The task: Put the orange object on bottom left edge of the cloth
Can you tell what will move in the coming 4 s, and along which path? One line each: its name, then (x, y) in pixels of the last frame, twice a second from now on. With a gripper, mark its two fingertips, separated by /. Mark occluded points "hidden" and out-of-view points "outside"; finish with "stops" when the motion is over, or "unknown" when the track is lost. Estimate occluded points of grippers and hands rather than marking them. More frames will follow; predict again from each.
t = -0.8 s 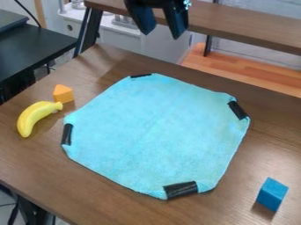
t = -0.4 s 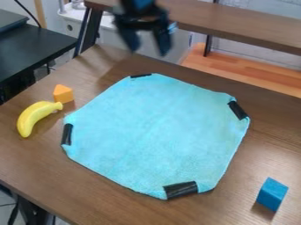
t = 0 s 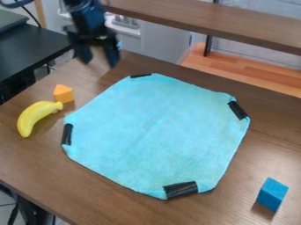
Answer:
orange triangular block: (63, 94) (63, 94) (63, 94) (63, 94) (63, 94) (64, 95) (65, 83) (84, 100) (96, 110)
black robot gripper: (87, 63)/(113, 67) (60, 70)/(83, 75) (55, 77)/(77, 83) (55, 83)/(76, 91) (55, 90)/(75, 99) (58, 95)/(75, 103) (60, 84)/(75, 92) (80, 100)/(93, 110) (92, 110)/(104, 121)

